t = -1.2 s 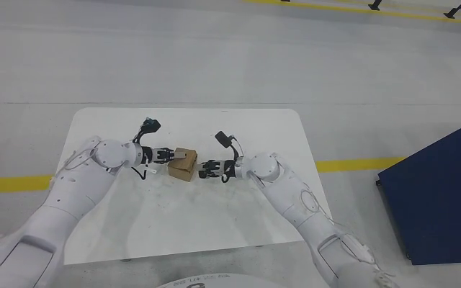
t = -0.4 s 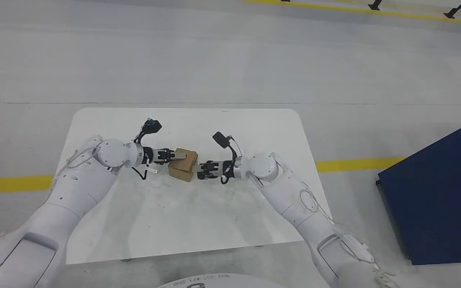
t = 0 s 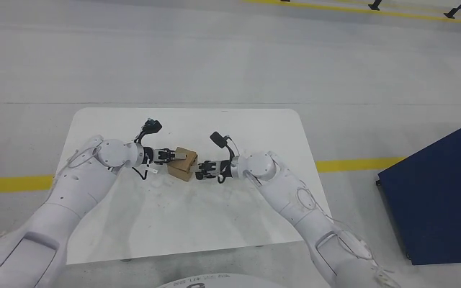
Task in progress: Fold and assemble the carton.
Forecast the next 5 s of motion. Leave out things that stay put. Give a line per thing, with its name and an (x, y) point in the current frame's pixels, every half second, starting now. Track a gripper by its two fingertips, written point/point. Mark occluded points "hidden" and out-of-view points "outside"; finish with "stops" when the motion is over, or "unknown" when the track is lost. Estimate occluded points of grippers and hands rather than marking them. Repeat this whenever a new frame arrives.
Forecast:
robot's left gripper: (163, 157)/(188, 156) (163, 157)/(188, 157) (163, 158)/(188, 157) (163, 158)/(188, 158) (163, 159)/(188, 158) (163, 159)/(188, 159) (163, 160)/(188, 159) (161, 151)/(184, 148) (117, 128)/(137, 124) stops
robot's right gripper: (188, 168)/(196, 172) (187, 167)/(195, 171) (187, 167)/(195, 171) (185, 169)/(194, 173) (182, 168)/(193, 173) (186, 159)/(196, 167) (190, 162)/(192, 164) (189, 160)/(196, 165) (194, 157)/(194, 157) (176, 161)/(176, 161) (169, 155)/(169, 155)

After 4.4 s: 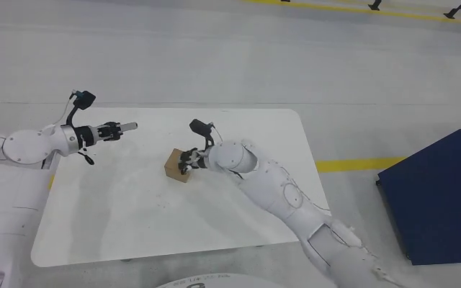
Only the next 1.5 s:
robot's right gripper: (177, 160)/(177, 160) (168, 155)/(168, 155) (167, 157)/(167, 158) (193, 156)/(193, 156)

